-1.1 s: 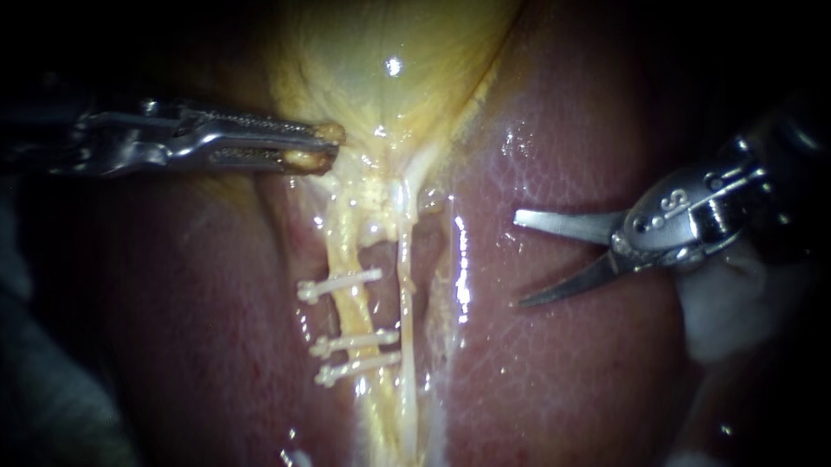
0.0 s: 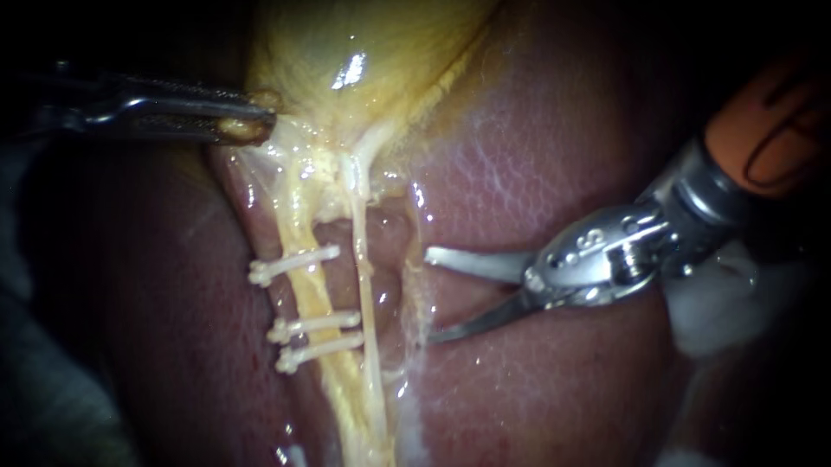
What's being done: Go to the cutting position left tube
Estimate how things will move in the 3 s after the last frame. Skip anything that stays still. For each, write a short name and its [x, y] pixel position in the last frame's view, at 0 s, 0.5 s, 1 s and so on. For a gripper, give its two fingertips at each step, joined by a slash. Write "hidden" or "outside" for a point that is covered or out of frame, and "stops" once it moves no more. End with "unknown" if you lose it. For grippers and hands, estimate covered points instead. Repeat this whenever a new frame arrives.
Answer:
right gripper: [426, 254]/[426, 340] [377, 261]/[380, 335] [337, 270]/[342, 333] [332, 284]/[330, 342] [301, 290]/[295, 346] [235, 288]/[243, 344] [204, 289]/[217, 349]

